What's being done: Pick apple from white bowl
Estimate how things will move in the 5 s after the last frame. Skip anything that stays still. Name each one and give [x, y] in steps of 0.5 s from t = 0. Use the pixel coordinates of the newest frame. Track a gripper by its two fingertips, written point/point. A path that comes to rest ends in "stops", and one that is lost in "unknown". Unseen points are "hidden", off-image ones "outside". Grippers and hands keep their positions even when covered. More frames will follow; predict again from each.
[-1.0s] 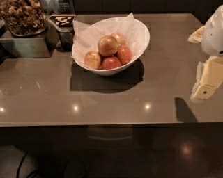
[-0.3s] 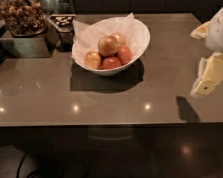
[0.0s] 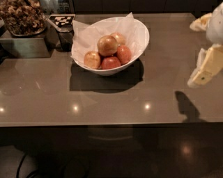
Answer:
robot gripper: [191, 85]/[191, 27] [177, 61]/[179, 8] [159, 45]/[159, 0] [149, 45]/[149, 3] [140, 44]/[139, 5] [128, 45]/[127, 8] [121, 45]/[120, 14] [119, 44]/[118, 19] [117, 48]/[116, 23] [113, 53]/[112, 29] [110, 55]/[109, 33]

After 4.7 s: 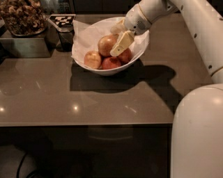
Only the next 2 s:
robot gripper: [112, 54]/[111, 31] [109, 55]/[108, 33] [107, 55]/[107, 34] stops

